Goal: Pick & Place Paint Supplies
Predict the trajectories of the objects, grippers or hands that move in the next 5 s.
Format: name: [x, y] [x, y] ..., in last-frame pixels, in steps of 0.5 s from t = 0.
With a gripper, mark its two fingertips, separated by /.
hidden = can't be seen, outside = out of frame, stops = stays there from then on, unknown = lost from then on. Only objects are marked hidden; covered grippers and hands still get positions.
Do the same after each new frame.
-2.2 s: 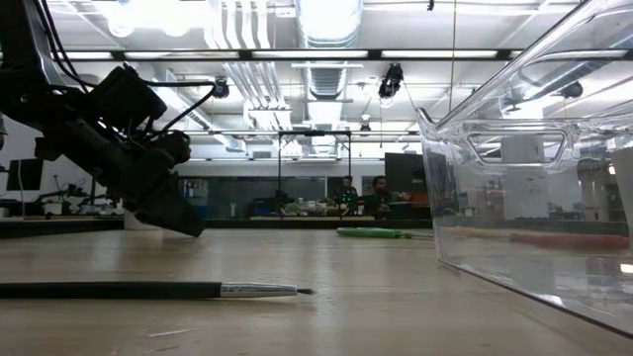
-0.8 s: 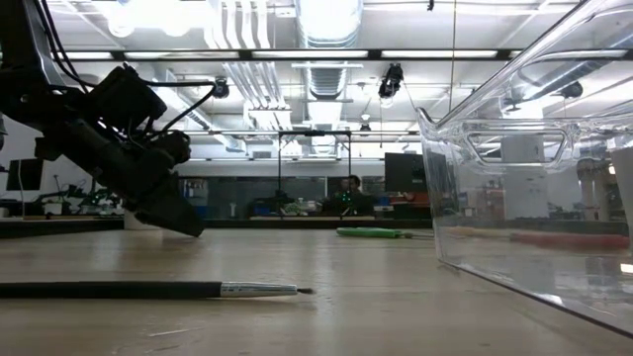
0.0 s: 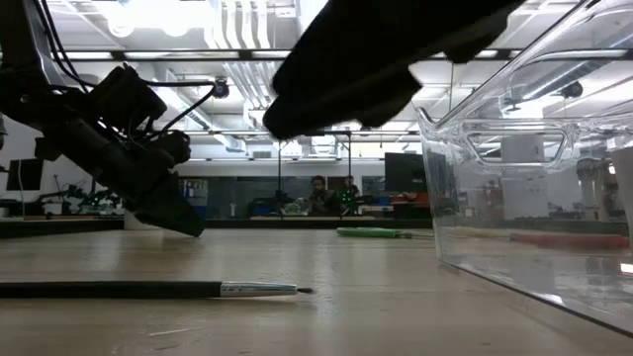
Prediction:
black paintbrush: [148, 290] [148, 290] [148, 290] [148, 290] [148, 290] [148, 290] [148, 290] [149, 289] [149, 288] [147, 269] [135, 177]
robot's right gripper: [276, 102]/[268, 131] [151, 154]/[171, 171] [262, 188]/[257, 203] [296, 110]/[281, 144] [143, 20]/[163, 70] [13, 224]/[65, 224] [0, 294]/[58, 278] [29, 331]/[80, 309] [59, 328]/[67, 325] [58, 318]/[61, 317] [39, 176]/[42, 177]

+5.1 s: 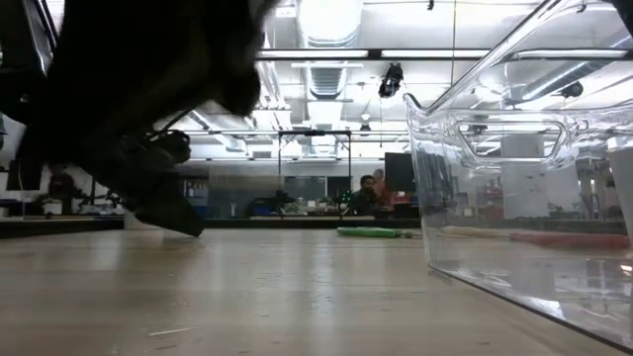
robot's right gripper: [32, 148]/[35, 149] outside outside outside outside outside outside outside outside outside outside

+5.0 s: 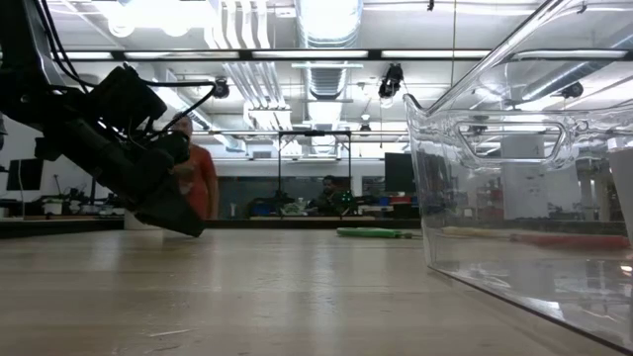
robot's left gripper: [200, 234]/[203, 228] [200, 234]/[203, 228] [200, 234]/[203, 228] [200, 234]/[203, 228] [200, 234]/[203, 228] [200, 234]/[203, 228] [200, 234]/[203, 228] [200, 234]/[203, 228] [200, 234]/[203, 228] [200, 234]/[209, 220] [209, 185]/[225, 139]

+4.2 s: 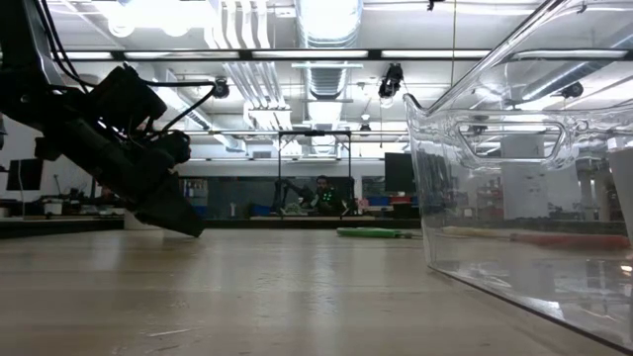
robot's left gripper: [200, 234]/[203, 228] [203, 227]/[220, 190] [164, 161]/[195, 127] [105, 86]/[156, 42] outside/[26, 5] outside outside outside outside outside outside

